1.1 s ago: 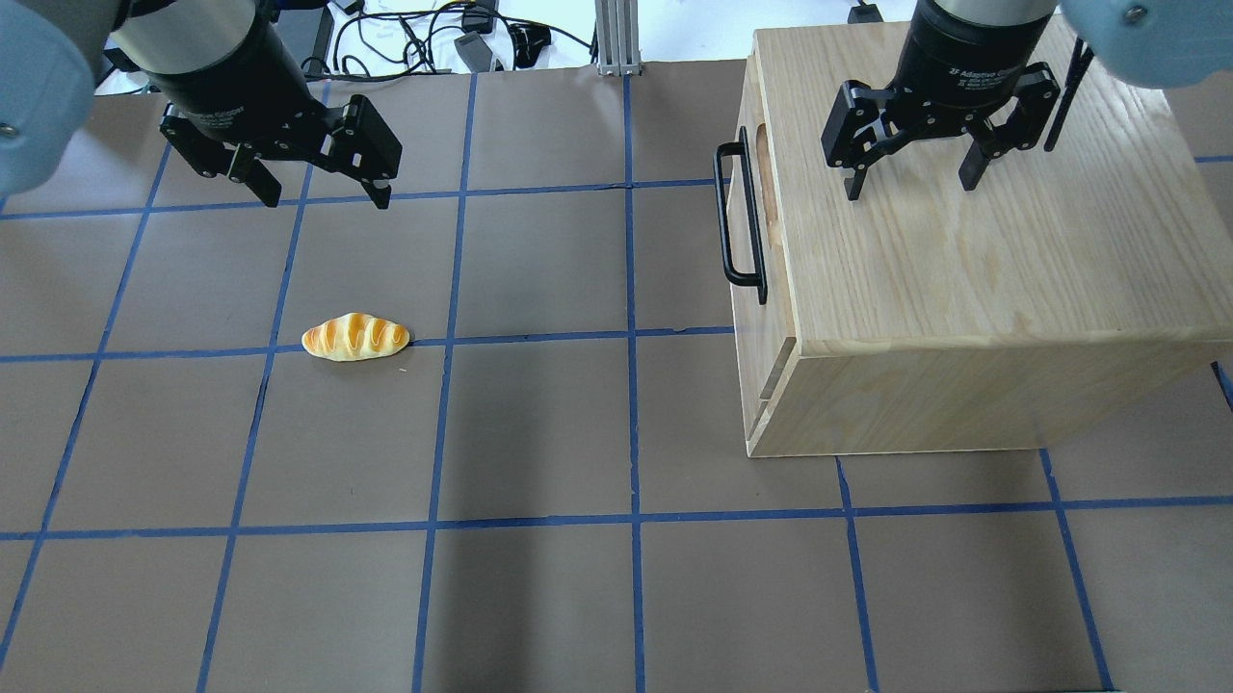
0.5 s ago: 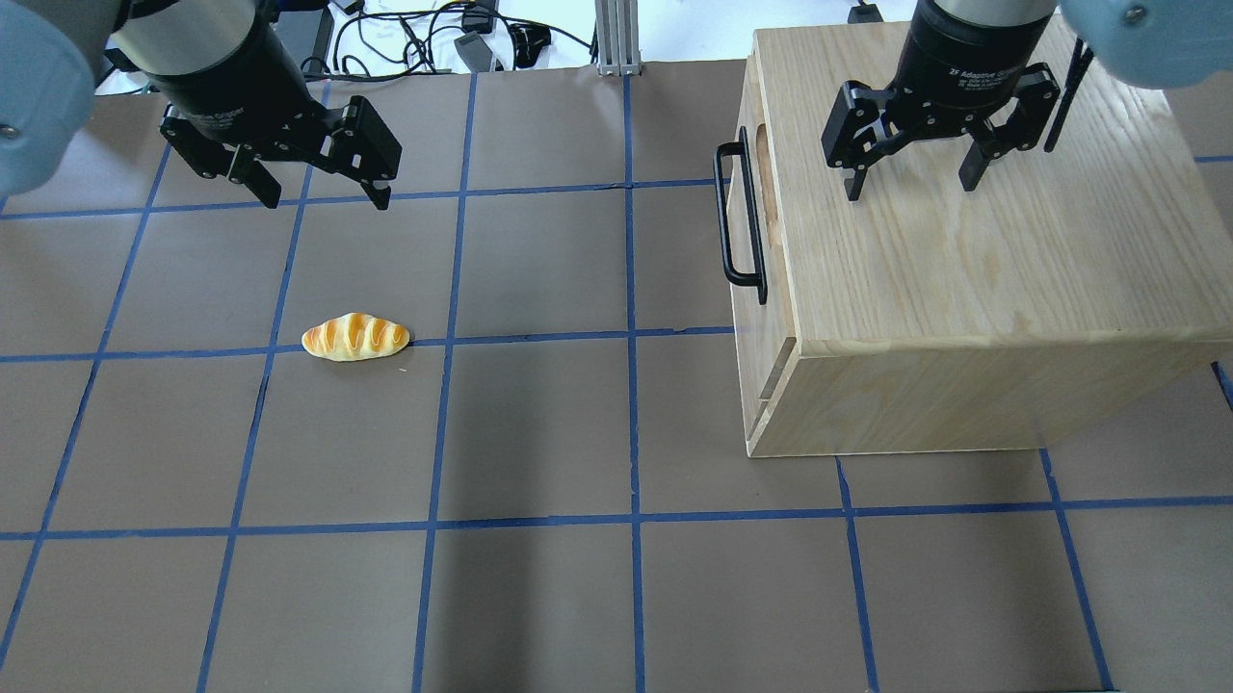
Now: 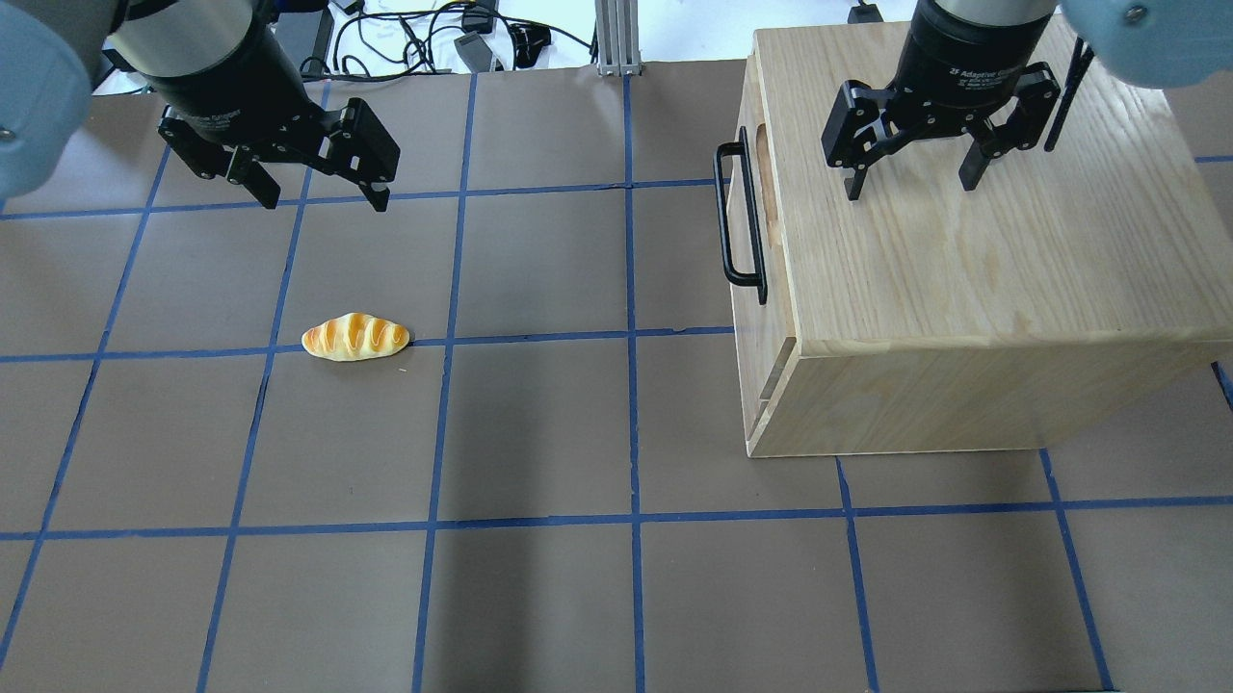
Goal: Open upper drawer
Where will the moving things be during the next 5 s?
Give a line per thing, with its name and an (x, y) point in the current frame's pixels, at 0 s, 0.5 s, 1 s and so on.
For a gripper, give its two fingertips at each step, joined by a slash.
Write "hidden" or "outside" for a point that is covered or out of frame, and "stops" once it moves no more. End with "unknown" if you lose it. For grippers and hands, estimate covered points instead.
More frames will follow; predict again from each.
wooden upper drawer with black handle: (925, 227) (925, 227) (925, 227) (925, 227) (925, 227) (925, 227) (925, 227) (925, 227) (923, 227) (902, 228) (882, 229)
robot's left gripper: (280, 200)/(381, 203) (288, 202)/(388, 203) (288, 199)/(387, 201) (335, 188)/(428, 179) (500, 195)/(581, 171) (611, 227)/(690, 199) (652, 243)/(729, 208) (657, 249)/(733, 214) (657, 254)/(734, 223) (631, 252)/(710, 234) (613, 259)/(693, 249)

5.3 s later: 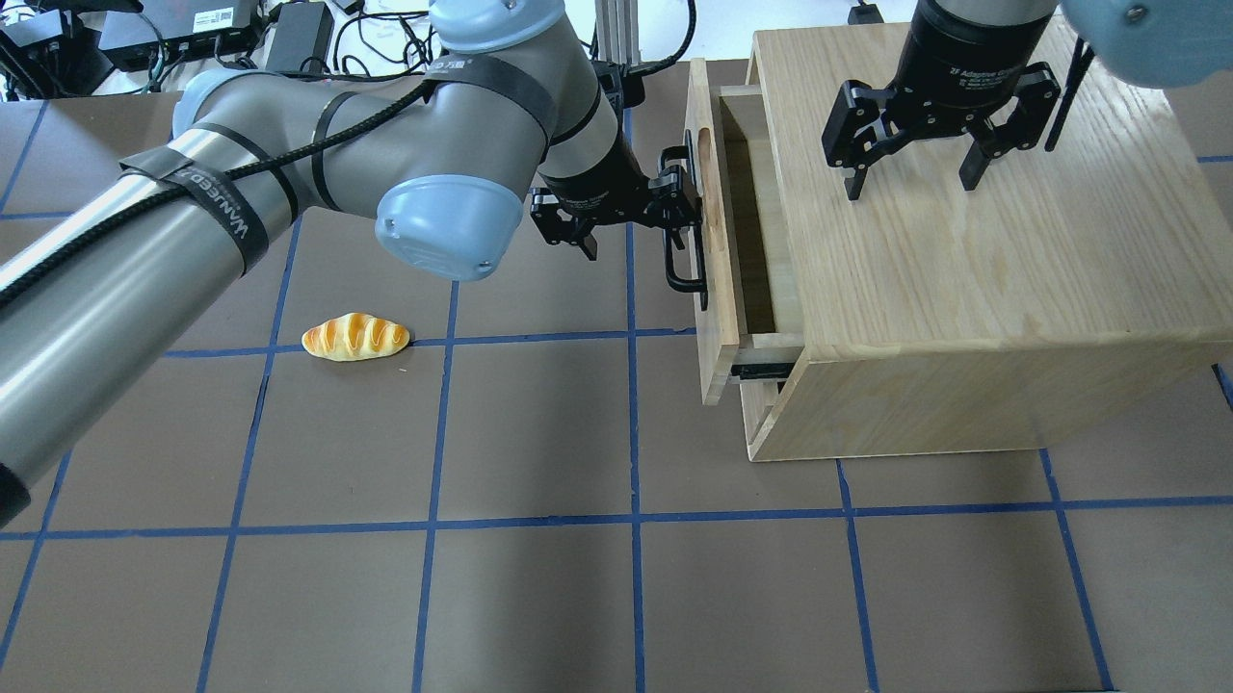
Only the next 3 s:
wooden upper drawer with black handle: (869, 229) (849, 231) (825, 231) (791, 232) (773, 233) stops
robot's left gripper: (599, 253)/(679, 244) (578, 248)/(658, 238) (553, 239)/(631, 228) (502, 231)/(579, 220) (474, 223)/(550, 208) (453, 217)/(531, 203) (309, 196)/(398, 192)

